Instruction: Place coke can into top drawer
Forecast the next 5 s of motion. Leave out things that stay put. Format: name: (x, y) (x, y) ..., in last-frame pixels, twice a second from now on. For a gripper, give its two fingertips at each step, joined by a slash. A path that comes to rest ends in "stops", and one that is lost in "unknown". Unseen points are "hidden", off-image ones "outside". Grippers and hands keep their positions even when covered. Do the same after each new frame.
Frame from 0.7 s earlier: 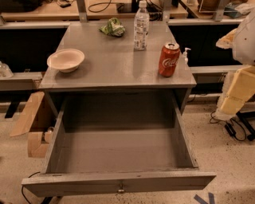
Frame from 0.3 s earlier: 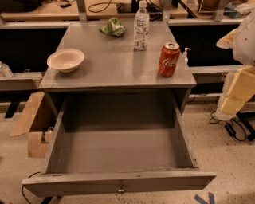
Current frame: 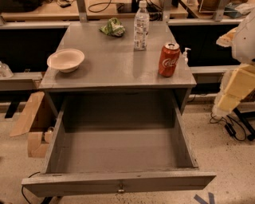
red coke can: (169, 60) (169, 60) (169, 60) (169, 60) (169, 60) (169, 60) (169, 60) (169, 60) (169, 60) (167, 60) (163, 61)
robot gripper: (217, 114)/(217, 42) (210, 90)/(227, 29) (203, 74)/(229, 21) (195, 63)/(226, 14) (188, 52)/(223, 8) (176, 56)/(208, 23) (169, 62)/(199, 36) (163, 67)/(191, 46) (157, 67)/(180, 49) (152, 64)/(169, 50) (152, 61)/(163, 51)

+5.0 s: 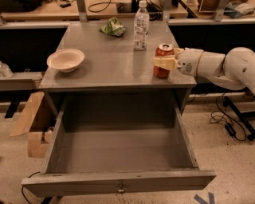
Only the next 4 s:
red coke can: (163, 61) (162, 61) (153, 69) (139, 80) (125, 100) (120, 117) (118, 124) (118, 127) (118, 131)
robot gripper: (152, 61)/(163, 51) (151, 61)/(162, 52) (141, 69)/(154, 58) (127, 82)/(141, 67) (112, 102)/(127, 87) (108, 119)/(122, 105) (106, 127)/(120, 111) (105, 131)/(119, 112) (104, 134)/(118, 114)

